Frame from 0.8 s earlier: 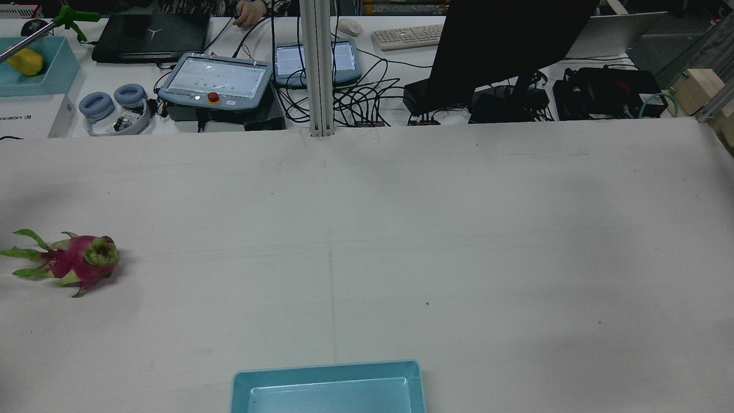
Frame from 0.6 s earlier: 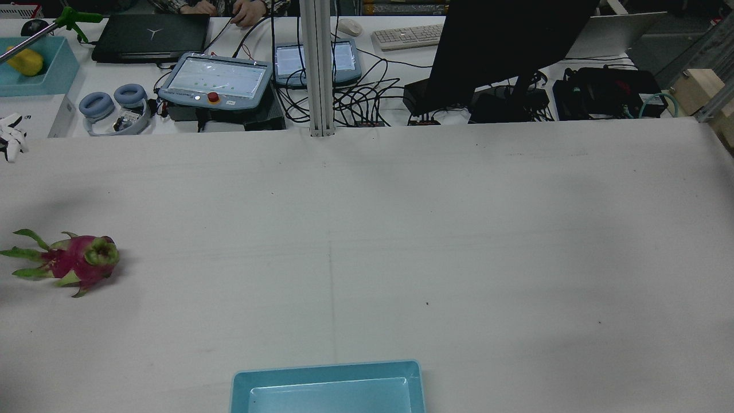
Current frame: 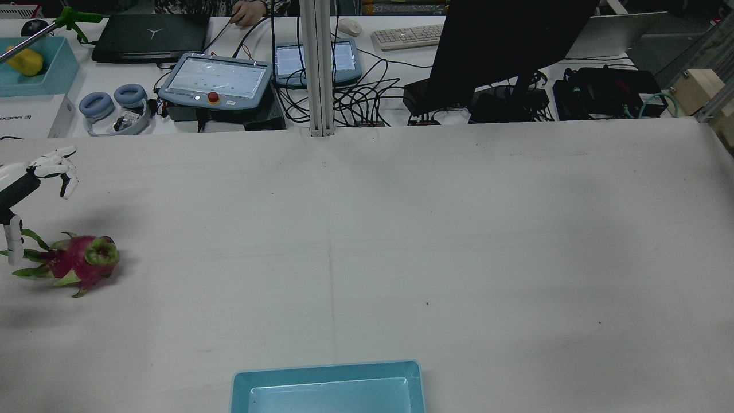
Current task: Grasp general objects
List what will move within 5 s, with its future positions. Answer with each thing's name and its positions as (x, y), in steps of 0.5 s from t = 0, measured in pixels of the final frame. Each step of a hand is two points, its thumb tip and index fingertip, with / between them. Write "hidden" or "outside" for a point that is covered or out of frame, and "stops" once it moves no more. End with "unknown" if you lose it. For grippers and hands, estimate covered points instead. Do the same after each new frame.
pink dragon fruit: (76, 260) (76, 260) (76, 260) (79, 261) (81, 262) (83, 262) (85, 260) (102, 257) (154, 287) (214, 323) (268, 373)
white five-fingered robot hand: (15, 263)/(64, 197) (30, 276)/(90, 211) (40, 289)/(100, 225) (55, 299)/(117, 238) (61, 303)/(125, 246) (56, 302)/(121, 250) (53, 299)/(109, 244) (62, 294)/(115, 234) (106, 318)/(160, 258) (157, 349)/(212, 288) (240, 402)/(298, 368)

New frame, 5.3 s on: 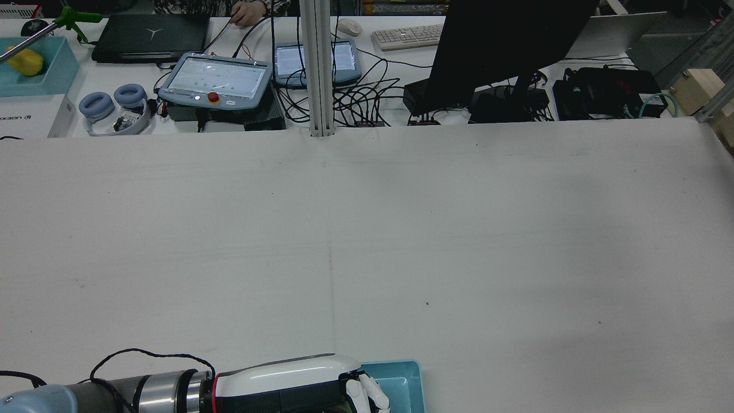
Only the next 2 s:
white five-fingered robot hand: (281, 412)/(342, 412) (295, 412)/(392, 412) (308, 412)/(414, 412) (246, 356)/(338, 336) (149, 272)/(228, 224)

